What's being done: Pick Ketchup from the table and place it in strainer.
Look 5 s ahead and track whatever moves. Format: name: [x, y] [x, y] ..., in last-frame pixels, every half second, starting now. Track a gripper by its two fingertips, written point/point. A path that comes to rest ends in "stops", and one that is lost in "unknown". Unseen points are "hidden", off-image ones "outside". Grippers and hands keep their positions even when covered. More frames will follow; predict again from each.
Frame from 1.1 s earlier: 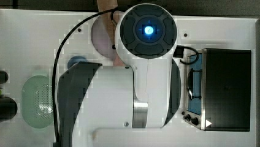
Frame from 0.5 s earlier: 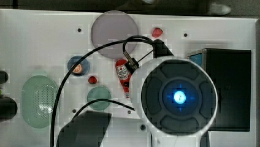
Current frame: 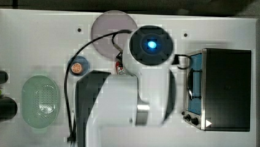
red ketchup bottle: [124, 77] hidden [124, 77] [124, 77] [125, 77] [124, 77] [123, 77] hidden hidden [45, 85] [38, 86]
gripper: [145, 80]/[125, 65] [136, 79]/[116, 74] [136, 68]/[117, 69] [134, 81]/[117, 83] [134, 83]/[117, 86] [131, 81]/[118, 83] [131, 83]/[119, 85] [128, 77]/[113, 80] [102, 80]/[84, 82] [56, 96]/[39, 96] [34, 103]/[17, 102]

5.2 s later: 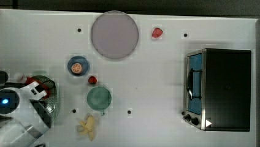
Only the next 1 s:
red ketchup bottle: [36, 86] [37, 80] [37, 80]
gripper: [40, 105]/[20, 103] [54, 103]/[35, 98] [70, 90]/[48, 81]

